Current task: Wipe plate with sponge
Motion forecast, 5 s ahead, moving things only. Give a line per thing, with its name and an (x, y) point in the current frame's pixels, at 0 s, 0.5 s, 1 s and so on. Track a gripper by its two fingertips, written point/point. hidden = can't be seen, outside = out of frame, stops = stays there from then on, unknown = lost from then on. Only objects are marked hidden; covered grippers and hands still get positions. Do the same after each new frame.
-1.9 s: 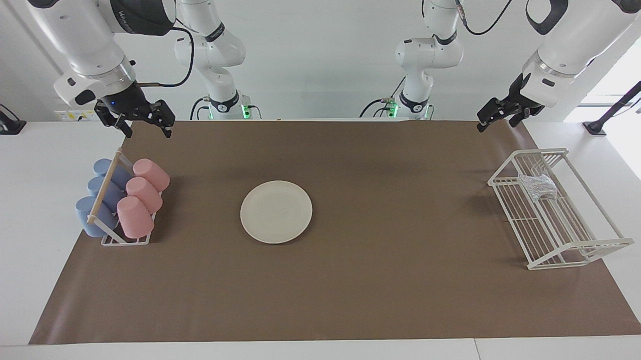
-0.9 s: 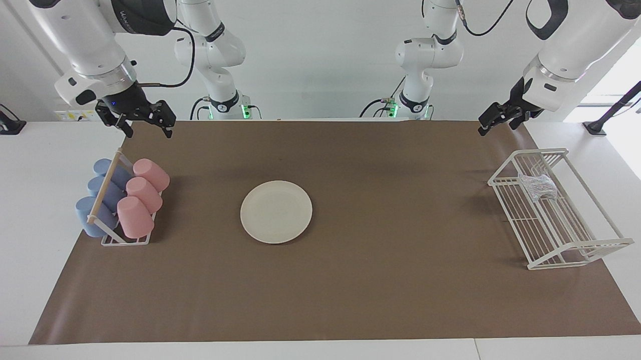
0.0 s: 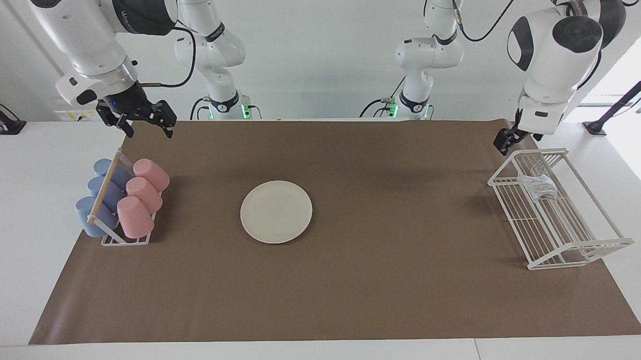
silvery mesh sponge: (538, 186) (538, 186) (538, 186) (538, 186) (539, 187) hidden (468, 177) (442, 171) (410, 157) (381, 140) (355, 122)
robot's left gripper: (506, 153)/(537, 139) (515, 189)/(549, 176) (518, 197)/(551, 186) (520, 193)/(548, 182) (533, 189)/(535, 188) (524, 188)/(527, 187) (480, 177)/(481, 176) (452, 170)/(453, 170) (420, 157)/(421, 156) (392, 138)/(392, 139) (366, 119)/(366, 120)
robot's right gripper: (133, 135)/(169, 136) (133, 135)/(169, 136) (134, 134)/(170, 136) (137, 132)/(172, 137) (157, 123)/(184, 135) (176, 114)/(191, 134) (210, 100)/(213, 126) (210, 100)/(214, 126) (249, 101)/(251, 125) (257, 100)/(261, 124) (274, 101)/(276, 124)

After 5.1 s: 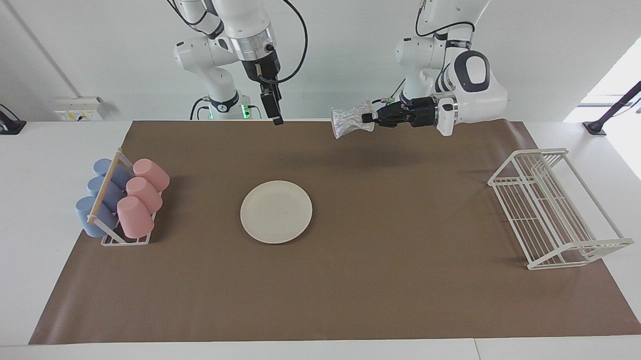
silvery mesh sponge: (353, 120) (342, 116) (342, 113) (342, 111) (342, 108) (342, 107) (342, 107) (324, 127) (302, 164) (285, 197) (287, 205)
robot's left gripper: (363, 118)/(363, 119) (353, 115)/(353, 116) (353, 111)/(353, 112) (353, 109)/(353, 110) (353, 107)/(353, 109) (352, 106)/(352, 107) (353, 105)/(353, 108) (358, 99)/(358, 114) (365, 105)/(367, 119) (387, 123)/(397, 133) (403, 137)/(421, 143)
robot's right gripper: (279, 101)/(280, 124) (314, 93)/(315, 114) (339, 96)/(342, 115) (339, 99)/(342, 119) (337, 103)/(340, 122) (340, 112)/(341, 118) (340, 114)/(341, 117) (333, 120)/(334, 122) (302, 179)/(303, 181) (285, 205)/(286, 207) (288, 209)/(289, 211)

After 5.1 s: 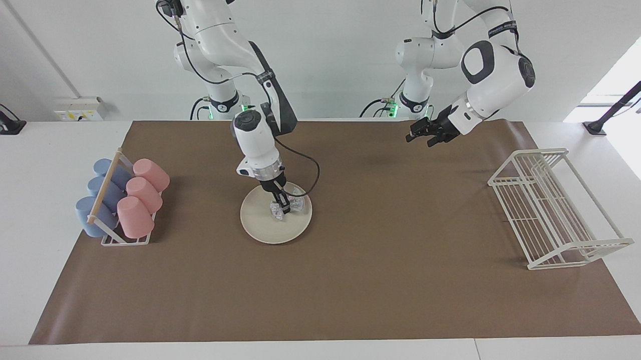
silvery mesh sponge: (287, 207) (268, 213) (260, 216) (282, 210) (292, 207) (275, 213) (266, 216) (277, 212) (288, 200) (299, 170) (315, 122)
robot's left gripper: (408, 140)/(428, 145) (416, 144)/(438, 146) (418, 145)/(439, 145) (417, 145)/(439, 145) (417, 145)/(439, 145) (417, 145)/(439, 145) (417, 145)/(439, 145) (417, 145)/(439, 145) (419, 147)/(440, 146) (406, 147)/(424, 147) (379, 130)/(387, 137)
robot's right gripper: (285, 211)/(287, 213) (268, 218)/(269, 220) (259, 221)/(260, 223) (278, 216)/(279, 217) (293, 211)/(294, 213) (272, 220)/(273, 222) (266, 222)/(267, 224) (278, 218)/(279, 220) (285, 214)/(286, 215) (300, 177)/(301, 179) (312, 127)/(313, 129)

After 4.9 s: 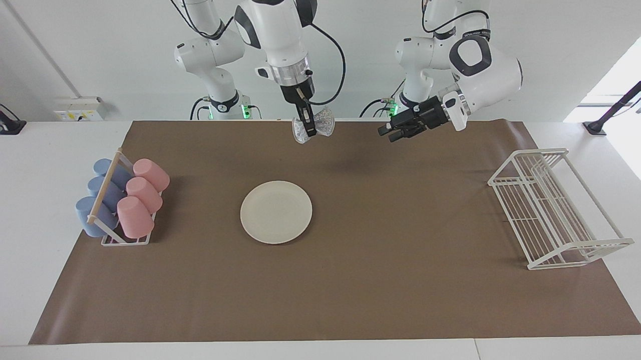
silvery mesh sponge: (314, 125) (324, 107) (324, 107) (324, 107) (324, 108) (326, 111) (338, 127) (364, 143) (407, 147) (457, 149) (510, 153)
robot's left gripper: (380, 133)/(390, 139) (366, 114)/(368, 125) (348, 103)/(353, 115) (338, 105)/(342, 111) (338, 108)/(338, 109) (339, 108)/(339, 109) (350, 124)/(350, 125) (373, 141)/(374, 141) (415, 142)/(416, 141) (456, 141)/(457, 140) (507, 145)/(509, 144)
robot's right gripper: (312, 134)/(312, 136) (322, 116)/(323, 118) (323, 116)/(323, 118) (322, 116)/(323, 118) (322, 116)/(323, 118) (299, 109)/(313, 125) (228, 130)/(257, 139) (162, 144)/(197, 144) (154, 137)/(191, 134) (148, 137)/(186, 133) (143, 146)/(180, 141)

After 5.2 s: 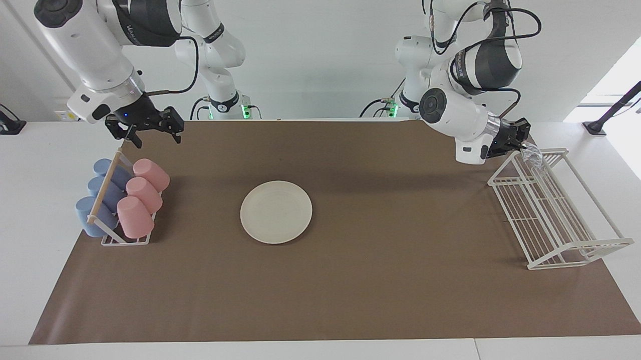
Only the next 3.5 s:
silvery mesh sponge: (531, 155) (547, 181) (557, 201) (560, 204) (557, 204) stops
robot's left gripper: (523, 147)/(525, 146) (543, 177)/(545, 176) (552, 197)/(553, 196) (553, 200)/(555, 199) (544, 206)/(562, 194) (528, 209)/(557, 190) (505, 192)/(534, 172) (491, 144)/(520, 133)

